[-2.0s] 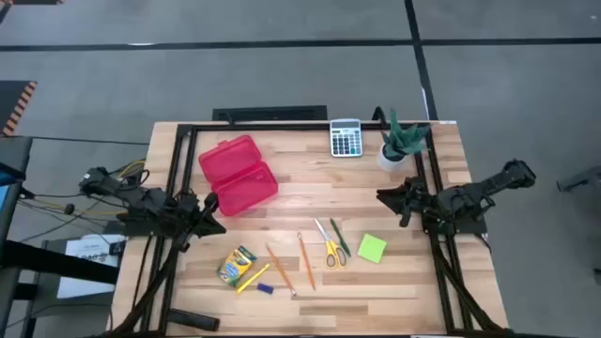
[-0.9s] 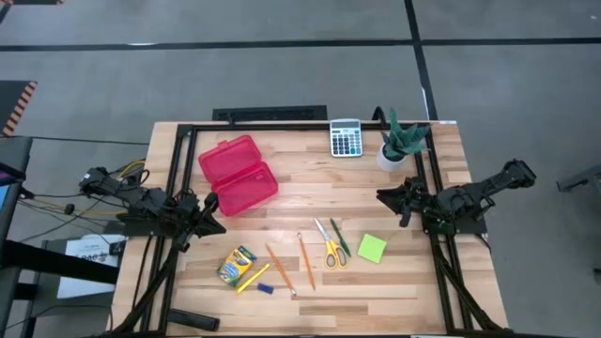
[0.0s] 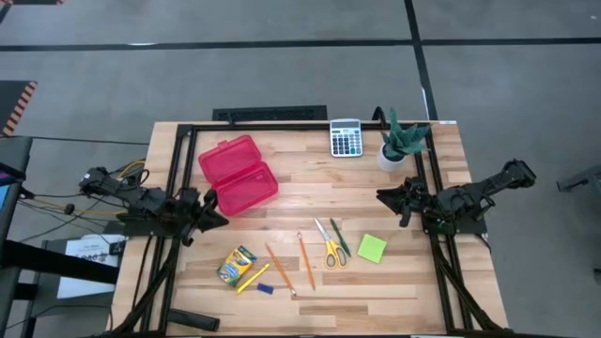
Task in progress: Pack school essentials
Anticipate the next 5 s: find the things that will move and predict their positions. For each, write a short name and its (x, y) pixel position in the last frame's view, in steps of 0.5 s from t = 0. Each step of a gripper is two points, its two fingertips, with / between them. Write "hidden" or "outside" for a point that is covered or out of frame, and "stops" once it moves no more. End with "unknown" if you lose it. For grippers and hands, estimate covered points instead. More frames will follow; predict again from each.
yellow-handled scissors: (332, 247) (332, 247) (332, 247) (332, 247) (332, 247) (332, 247) hidden (325, 221) (307, 201) (300, 195) (297, 191)
green pen: (340, 238) (340, 238) (340, 238) hidden hidden hidden hidden (341, 205) hidden (341, 205) (341, 205)
robot's left gripper: (228, 224)/(228, 224) (229, 201)/(229, 201) (224, 177)/(223, 177) (222, 175)/(218, 176) (222, 174)/(218, 175) (224, 178)/(220, 179) (224, 177)/(221, 179) (227, 184)/(224, 187) (235, 187)/(232, 193) (260, 188)/(259, 199) (292, 191)/(291, 201)
robot's right gripper: (376, 195)/(377, 190) (376, 194)/(377, 190) (378, 191)/(378, 189) (351, 205)/(357, 193) (317, 227)/(325, 216) (321, 233)/(328, 226) (324, 229)/(324, 229) (313, 207)/(313, 207) (290, 183)/(290, 183) (286, 178)/(286, 178) (284, 171)/(284, 171)

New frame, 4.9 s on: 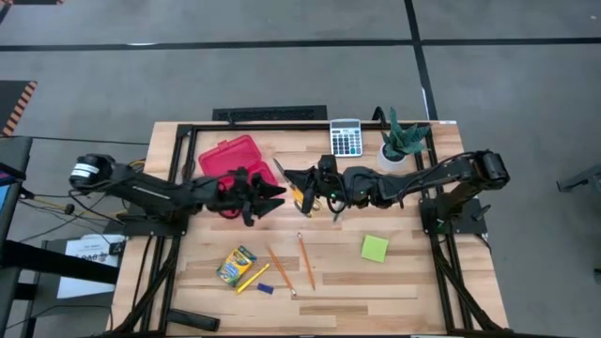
yellow-handled scissors: (297, 191) (297, 191) (292, 192) (282, 183) (268, 188) (254, 193) (243, 197) stops
robot's left gripper: (287, 191)/(285, 201) (305, 192)/(303, 203) (304, 194)/(304, 195) (287, 183)/(287, 184) (245, 178)/(246, 179) (240, 192)/(241, 194) (244, 200)/(244, 201) (244, 199)/(244, 201) (243, 197)/(244, 202) (242, 188)/(244, 199) (240, 200)/(241, 211)
robot's right gripper: (284, 172)/(284, 172) (284, 172)/(284, 172) (283, 172)/(283, 172) (310, 150)/(313, 146) (324, 148)/(327, 143) (321, 153)/(325, 148) (321, 153)/(325, 148) (321, 153)/(325, 148) (321, 153)/(325, 148) (322, 155)/(325, 150) (337, 176)/(341, 172)

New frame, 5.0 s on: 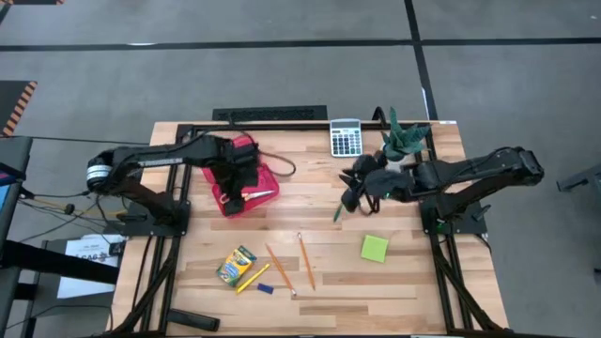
orange pencil: (306, 261) (306, 261) (306, 261) (307, 261) (315, 258) hidden (304, 275) (304, 274) (304, 273) (305, 267) (307, 256)
robot's left gripper: (240, 200)/(241, 211) (239, 214)/(243, 225) (240, 212)/(243, 224) (241, 212)/(244, 224) (243, 207)/(246, 219) (250, 203)/(254, 215) (265, 199)/(268, 207) (266, 202)/(267, 211) (265, 197)/(268, 205) (263, 193)/(267, 200) (265, 198)/(268, 203)
robot's right gripper: (337, 176)/(341, 172) (341, 217)/(350, 205) (305, 240)/(312, 229) (298, 255)/(306, 246) (310, 251)/(311, 250) (308, 229)/(308, 229) (301, 209)/(302, 208) (306, 270)/(312, 257) (318, 294)/(323, 280) (321, 283)/(325, 276) (323, 281)/(324, 280)

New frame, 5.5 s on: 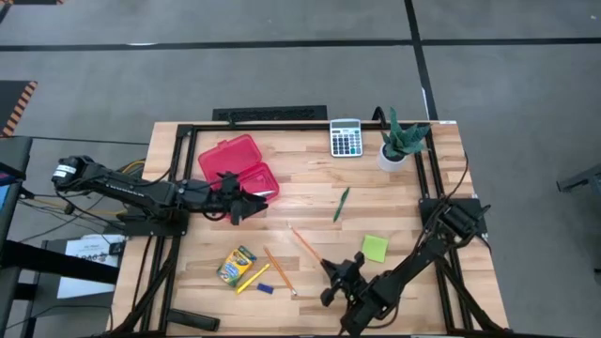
orange pencil: (308, 246) (307, 206) (286, 195) (278, 189) (272, 183) (265, 175) hidden (239, 187) stops
robot's left gripper: (266, 200)/(268, 206) (265, 190)/(268, 195) (274, 188)/(276, 194) (280, 191)/(281, 194) (279, 187)/(279, 187) (274, 176)/(274, 177) (248, 173)/(248, 174) (234, 177)/(234, 178) (237, 181)/(237, 182) (240, 179)/(243, 186) (248, 159)/(251, 165)
robot's right gripper: (320, 261)/(320, 260) (319, 225)/(320, 224) (298, 212)/(299, 211) (294, 208)/(295, 207) (291, 205)/(291, 205) (295, 207)/(301, 199) (318, 215)/(326, 203) (322, 220)/(330, 210) (322, 220)/(330, 211) (322, 224)/(330, 214) (291, 265)/(296, 253)

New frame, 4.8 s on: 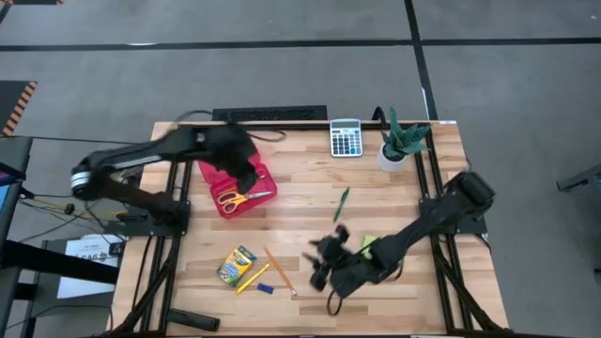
orange pencil: (280, 270) (280, 270) (280, 270) (281, 270) (287, 267) (293, 264) (286, 268) (278, 271) (289, 269) (290, 269) (277, 275)
robot's left gripper: (255, 171)/(258, 177) (236, 162)/(239, 168) (231, 171)/(233, 178) (230, 175)/(231, 182) (230, 175)/(231, 182) (239, 180)/(240, 187) (251, 194)/(252, 201) (249, 196)/(250, 203) (249, 196)/(249, 203) (251, 195)/(251, 203) (251, 208)/(252, 215)
robot's right gripper: (302, 252)/(308, 241) (283, 282)/(288, 270) (277, 288)/(284, 277) (288, 283)/(294, 275) (295, 277)/(295, 276) (307, 252)/(307, 252) (274, 285)/(279, 278) (277, 284)/(283, 278) (293, 278)/(294, 278) (305, 256)/(305, 256) (285, 290)/(291, 285)

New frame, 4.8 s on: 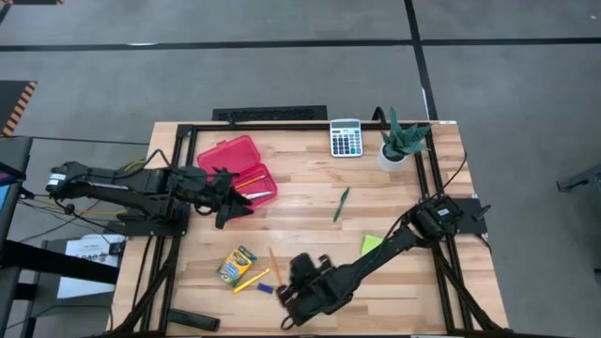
robot's right gripper: (290, 274)/(293, 272) (280, 293)/(288, 287) (278, 291)/(285, 286) (258, 289)/(265, 281) (266, 286)/(272, 277) (274, 284)/(280, 277) (277, 281)/(283, 274) (288, 274)/(289, 273) (296, 261)/(296, 261) (300, 240)/(300, 240) (282, 270)/(289, 262)

